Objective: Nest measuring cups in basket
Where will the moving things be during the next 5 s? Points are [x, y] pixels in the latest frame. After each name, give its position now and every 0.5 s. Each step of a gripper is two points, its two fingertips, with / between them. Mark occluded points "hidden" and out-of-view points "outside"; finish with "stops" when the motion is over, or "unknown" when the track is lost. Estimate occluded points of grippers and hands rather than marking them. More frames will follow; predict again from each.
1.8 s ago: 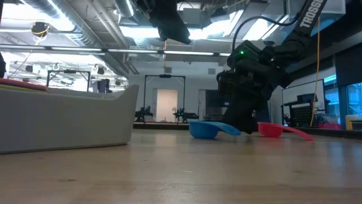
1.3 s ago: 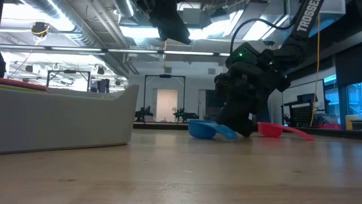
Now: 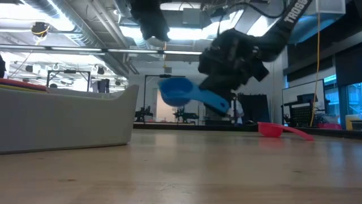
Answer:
blue measuring cup: [187, 93] [178, 54] [184, 47] [190, 53] [193, 47] [194, 38] [193, 37] [191, 36] [189, 35] [148, 9] [90, 8]
robot's left gripper: [170, 41]/[169, 34] [127, 42]/[125, 34] [142, 32]/[140, 25] [169, 30]/[168, 25] [182, 43]/[181, 38] [187, 48]/[186, 44] [189, 45]/[188, 42] [188, 44]/[188, 44] [187, 43]/[187, 43] [142, 24]/[142, 23] [58, 4]/[59, 3]
robot's right gripper: [200, 90]/[200, 90] [191, 50]/[191, 50] [201, 40]/[201, 41] [205, 45]/[205, 46] [206, 39]/[206, 40] [208, 27]/[208, 28] [207, 26]/[208, 28] [207, 27]/[207, 29] [201, 26]/[200, 37] [215, 43]/[211, 50] [210, 68]/[206, 73]

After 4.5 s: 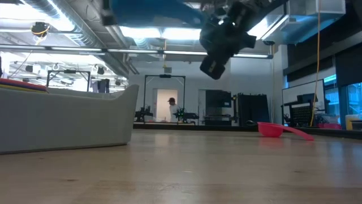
blue measuring cup: [148, 9] [90, 8] [40, 20] [30, 44] [21, 69] [17, 79] stops
robot's left gripper: [142, 24]/[142, 23] [58, 4]/[59, 3] [9, 21]/[10, 21] outside outside outside [58, 47]/[68, 41] [168, 58]/[169, 53] [182, 61]/[181, 57] stops
robot's right gripper: [215, 43]/[211, 50] [210, 68]/[206, 73] [207, 73]/[204, 77] [207, 73]/[203, 77] [207, 73]/[203, 77] [207, 73]/[204, 77] [225, 75]/[222, 78] [246, 61]/[246, 65] [280, 96]/[282, 98] [287, 112]/[290, 115] [289, 121]/[292, 124]

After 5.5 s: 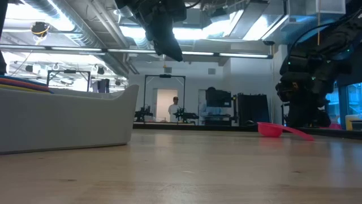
pink-red measuring cup: [278, 130] [273, 129] [270, 130] [268, 130] [268, 130] [268, 130] [267, 130] [264, 130] stops
robot's right gripper: [288, 126]/[291, 130] [285, 128]/[287, 133] [280, 125]/[282, 130] [277, 123]/[279, 128] [277, 124]/[280, 129] [277, 124]/[279, 129] [277, 127]/[280, 132] [273, 124]/[275, 129] [274, 125]/[275, 128] [254, 82]/[254, 86] [242, 57]/[240, 63]

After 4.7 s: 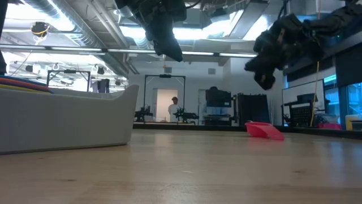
pink-red measuring cup: [263, 130] [263, 130] [263, 130] [263, 130] [264, 130] [256, 116] [239, 66] [232, 32] [231, 20] [231, 9] [228, 6]
robot's left gripper: [182, 60]/[181, 55] [182, 60]/[181, 56] [182, 60]/[182, 55] [182, 60]/[182, 55] [182, 60]/[182, 55] [179, 58]/[178, 53] [168, 44]/[166, 39] outside [213, 1]/outside outside outside
robot's right gripper: [246, 67]/[245, 70] [242, 62]/[240, 70] [262, 104]/[264, 107] [263, 118]/[265, 121] [264, 129]/[265, 131] [259, 128]/[259, 128] [217, 70]/[217, 70] [217, 42]/[216, 43] [201, 36]/[200, 37] [200, 25]/[199, 27] [201, 15]/[200, 17]

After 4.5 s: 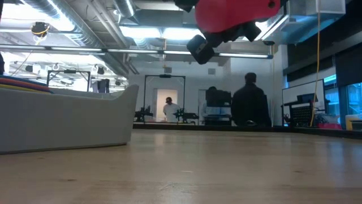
pink-red measuring cup: [231, 9] [228, 6] [226, 3] [225, 1] [230, 42] [232, 86] [228, 123] [227, 133] stops
robot's left gripper: outside outside outside outside outside [218, 14]/[214, 9] [215, 18]/[212, 13] [215, 18]/[211, 13] [217, 17]/[213, 13] [223, 55]/[217, 55] [209, 114]/[201, 117]
robot's right gripper: [200, 25]/[199, 27] [201, 15]/[200, 17] [203, 7]/[202, 9] [206, 7]/[205, 9] [213, 21]/[211, 23] [212, 93]/[211, 94] [208, 130]/[208, 131] [209, 127]/[205, 131] [225, 69]/[220, 76] [264, 79]/[259, 88] [258, 103]/[257, 108]

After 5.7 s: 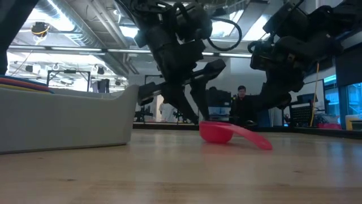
pink-red measuring cup: [227, 133] [229, 131] [227, 125] [231, 106] [208, 39] [150, 16] [79, 31] [8, 47] [14, 48] [22, 49] [16, 67]
robot's left gripper: [207, 120]/[198, 124] [210, 129]/[200, 134] [204, 134]/[203, 134] [206, 116]/[206, 117] [206, 26]/[206, 26] outside outside outside outside outside outside
robot's right gripper: [255, 107]/[254, 113] [254, 106]/[253, 111] [252, 103]/[251, 109] [251, 100]/[249, 105] [246, 89]/[244, 94] [247, 90]/[245, 94] [246, 90]/[244, 94] stops

